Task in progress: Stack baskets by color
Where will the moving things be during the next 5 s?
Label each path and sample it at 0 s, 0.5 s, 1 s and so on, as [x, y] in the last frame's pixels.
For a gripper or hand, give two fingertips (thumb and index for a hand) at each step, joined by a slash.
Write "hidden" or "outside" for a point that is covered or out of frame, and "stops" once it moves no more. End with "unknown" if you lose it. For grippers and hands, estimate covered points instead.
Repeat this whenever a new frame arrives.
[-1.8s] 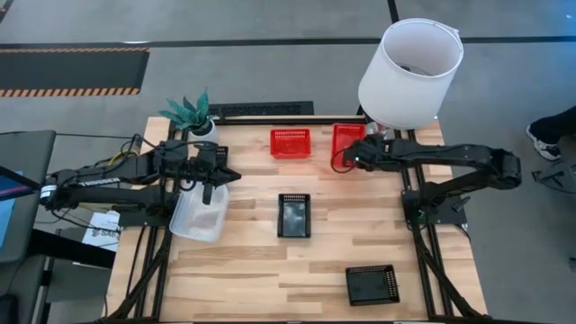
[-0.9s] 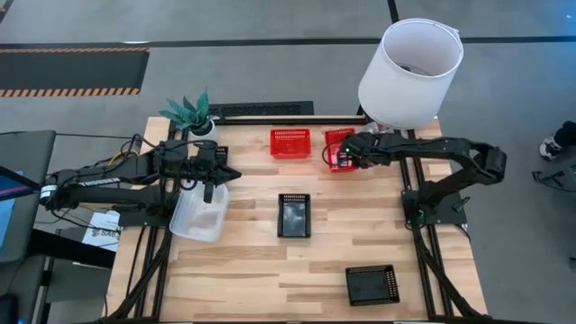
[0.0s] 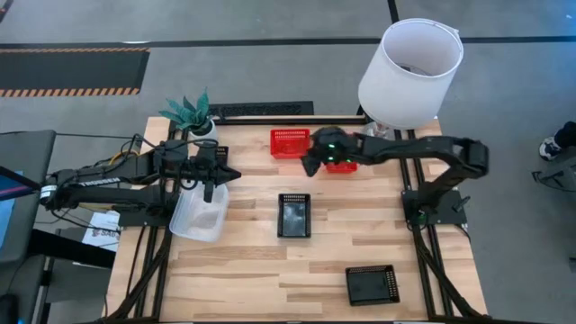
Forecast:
red plastic basket: [291, 143] [291, 143] [293, 145] [302, 137] [331, 130] [345, 143] [341, 149] [338, 151] stops
robot's right gripper: [299, 159]/[306, 152] [295, 161]/[298, 151] [304, 166]/[305, 158] [296, 158]/[296, 157] [331, 150]/[331, 150] [332, 159]/[332, 159] [326, 163]/[327, 163] [323, 160]/[335, 159] [331, 198]/[346, 193] [357, 257]/[371, 251] [371, 271]/[375, 255]

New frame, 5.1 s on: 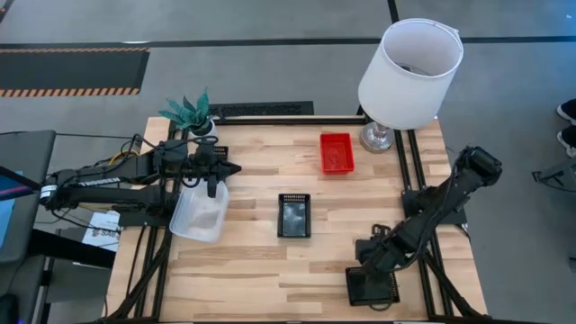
black plastic basket: [373, 284] [373, 284] [367, 279] [341, 250] [314, 221] [297, 207] [296, 213] [294, 213] stops
robot's right gripper: [371, 273]/[372, 256] [371, 280]/[367, 264] [369, 270]/[368, 269] [345, 241]/[345, 240] [310, 204]/[310, 204] [303, 213]/[303, 213] [302, 221]/[303, 222] [303, 216]/[308, 217] [305, 214]/[307, 214] [302, 215]/[306, 215] [299, 196]/[311, 193]

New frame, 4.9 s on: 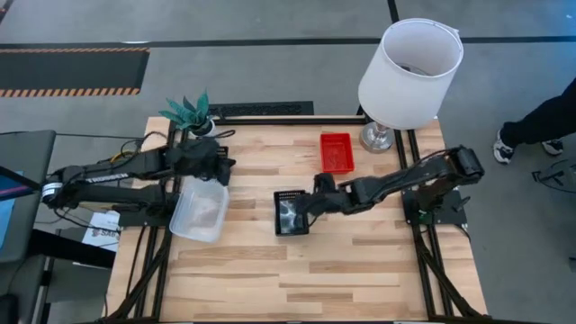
black plastic basket: [212, 166] [212, 166] [212, 166] [211, 164] [220, 169] [245, 184] [270, 199] [287, 211] stops
robot's left gripper: [235, 161]/[235, 161] [227, 157]/[230, 159] [223, 155]/[234, 159] [222, 167]/[230, 169] [238, 161]/[238, 161] [281, 155]/[281, 155] [278, 203]/[278, 203] [273, 214]/[273, 214] [273, 215]/[273, 215] [278, 211]/[272, 212] [264, 186]/[260, 194]
robot's right gripper: [298, 201]/[310, 200] [306, 192]/[317, 188] [315, 202]/[326, 196] [321, 201]/[331, 193] [323, 200]/[333, 192] [324, 200]/[335, 191] [344, 190]/[354, 183] [345, 185]/[355, 180] [342, 188]/[352, 182] [342, 188]/[352, 182] [336, 186]/[342, 174]

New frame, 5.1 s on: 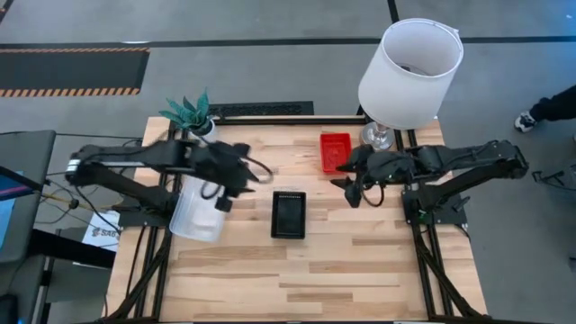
robot's left gripper: [258, 181]/[255, 190] [232, 166]/[232, 174] [203, 163]/[203, 164] [215, 171]/[215, 171] [221, 176]/[221, 176] stops
robot's right gripper: [331, 182]/[337, 169] [304, 184]/[305, 169] [338, 174]/[338, 173] [351, 175]/[351, 175] [356, 180]/[356, 180] [355, 186]/[355, 184] stops

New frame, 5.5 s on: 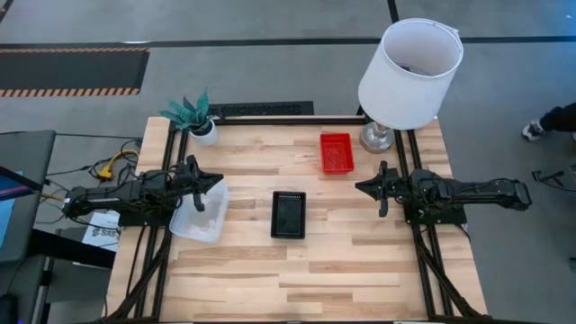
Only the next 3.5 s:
human hand: outside outside [3, 322]/[13, 319] [2, 321]/[12, 317] [1, 317]/[12, 311] [1, 310]/[13, 303] stops

